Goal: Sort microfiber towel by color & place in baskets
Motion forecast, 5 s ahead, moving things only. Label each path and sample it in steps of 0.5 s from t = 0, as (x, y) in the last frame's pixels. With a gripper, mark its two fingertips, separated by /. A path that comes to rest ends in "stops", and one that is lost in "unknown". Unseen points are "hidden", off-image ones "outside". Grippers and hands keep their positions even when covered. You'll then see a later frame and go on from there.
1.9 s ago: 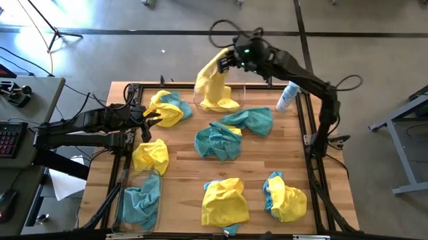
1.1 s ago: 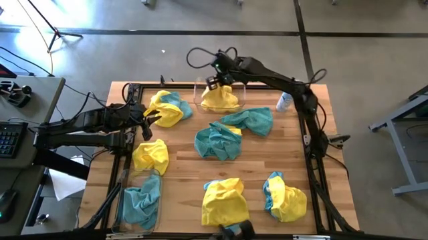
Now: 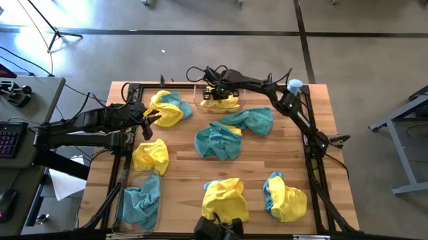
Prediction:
yellow microfiber towel: (225, 203) (225, 203) (225, 203) (225, 203) (225, 203) (225, 203) (225, 203) (225, 203) (225, 203) (225, 203) (224, 189)
robot's left gripper: (160, 112)/(162, 116) (160, 112)/(161, 115) (160, 112)/(161, 115) (163, 117)/(165, 120) (167, 122)/(168, 125) (177, 128)/(178, 131) (197, 145)/(197, 147) (214, 171)/(214, 174) (222, 178)/(223, 185) (217, 187)/(218, 193) (221, 182)/(221, 182)
robot's right gripper: (216, 98)/(218, 98) (217, 87)/(221, 86) (223, 93)/(223, 93) (224, 101)/(224, 101) (220, 114)/(220, 114) (237, 129)/(237, 129) (258, 140)/(258, 140) (262, 151)/(262, 151) (271, 158)/(271, 158) (274, 161)/(274, 161) (274, 160)/(274, 160)

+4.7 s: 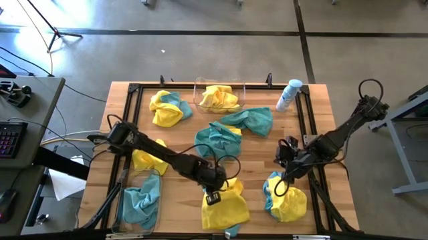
yellow microfiber towel: (225, 203) (224, 179) (222, 151) (221, 96) (219, 84) (219, 91) (219, 95) stops
robot's left gripper: (218, 189)/(218, 190) (223, 174)/(223, 174) (220, 134)/(220, 134) (213, 70)/(213, 70) (220, 62)/(220, 62) (214, 77)/(214, 77) (220, 86)/(220, 86) (221, 99)/(223, 99) (220, 99)/(225, 100) (220, 89)/(226, 91) (228, 116)/(231, 119)
robot's right gripper: (274, 162)/(274, 162) (274, 160)/(274, 160) (269, 167)/(269, 167) (263, 168)/(263, 168) (259, 157)/(259, 157) stops

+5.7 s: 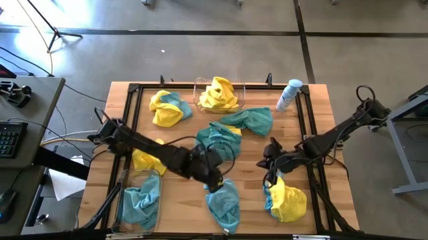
teal microfiber towel: (223, 203) (223, 203) (223, 203) (224, 204) (224, 205) (223, 205) (219, 205) (199, 189) (148, 191) (138, 196) (140, 195)
robot's left gripper: (217, 166)/(218, 168) (201, 177)/(202, 180) (193, 181)/(194, 184) (212, 181)/(213, 189) (224, 184)/(226, 192) (219, 186)/(221, 193) (213, 190)/(214, 190) (193, 187)/(193, 187) (142, 187)/(142, 187) (122, 192)/(122, 192) (130, 182)/(130, 182)
robot's right gripper: (257, 165)/(257, 165) (242, 174)/(242, 174) (242, 180)/(242, 180) (251, 179)/(251, 179) (261, 181)/(261, 181) (265, 176)/(265, 176) (265, 176)/(265, 176) (264, 175)/(264, 175) (262, 171)/(262, 171) (256, 163)/(256, 163) (253, 158)/(253, 158)

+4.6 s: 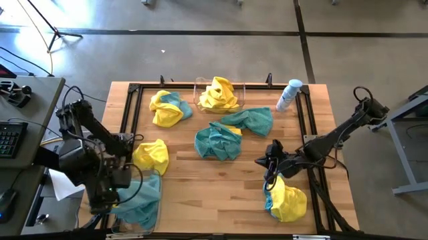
robot's left gripper: (114, 193)/(114, 193) (135, 185)/(135, 185) (141, 196)/(141, 196) (141, 190)/(141, 192) (138, 193)/(139, 199) (130, 189)/(131, 195) (155, 163)/(156, 169) (174, 146)/(174, 153) (182, 144)/(181, 151) (183, 142)/(182, 149) (180, 147)/(180, 153)
robot's right gripper: (255, 161)/(255, 161) (252, 158)/(252, 158) (252, 157)/(252, 157) (252, 158)/(252, 158) (252, 158)/(252, 158) (252, 158)/(252, 158) (254, 157)/(254, 157) (276, 170)/(276, 170) (285, 186)/(288, 186) (281, 191)/(287, 190) (284, 186)/(285, 186)

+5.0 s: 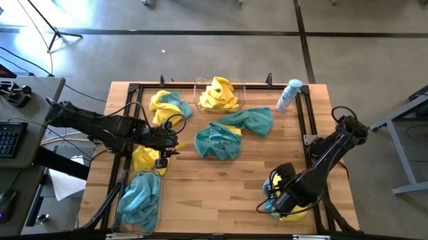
yellow microfiber towel: (288, 199) (271, 183) (249, 156) (234, 122) (222, 85) (229, 80) (224, 90) (223, 94) stops
teal microfiber towel: (277, 195) (262, 176) (251, 168) (247, 169) stops
robot's left gripper: (180, 147)/(180, 153) (176, 150)/(175, 156) (175, 148)/(174, 154) (177, 147)/(177, 153) (178, 140)/(178, 146) (177, 131)/(179, 137) (177, 126)/(179, 132) stops
robot's right gripper: (284, 186)/(285, 186) (269, 165)/(269, 165) (259, 140)/(259, 140) (240, 112)/(240, 112) (225, 62)/(225, 62) (239, 58)/(239, 58) (211, 81)/(211, 81) (230, 86)/(230, 86) (228, 99)/(228, 99) (228, 103)/(228, 103) (225, 97)/(230, 97)

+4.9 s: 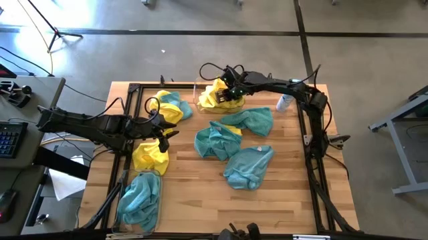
robot's left gripper: (177, 126)/(179, 132) (177, 126)/(179, 132) (177, 126)/(179, 132) (177, 127)/(179, 132) (177, 127)/(179, 132) (177, 128)/(179, 134) (180, 131)/(181, 137) (201, 137)/(203, 146) (220, 134)/(223, 143) (221, 135)/(223, 143) (222, 138)/(222, 139)
robot's right gripper: (225, 98)/(228, 97) (227, 88)/(231, 85) (225, 95)/(225, 95) (226, 101)/(226, 101) (228, 91)/(228, 91) (229, 111)/(229, 111) (246, 139)/(246, 139) (258, 149)/(258, 149) (264, 155)/(264, 155) stops

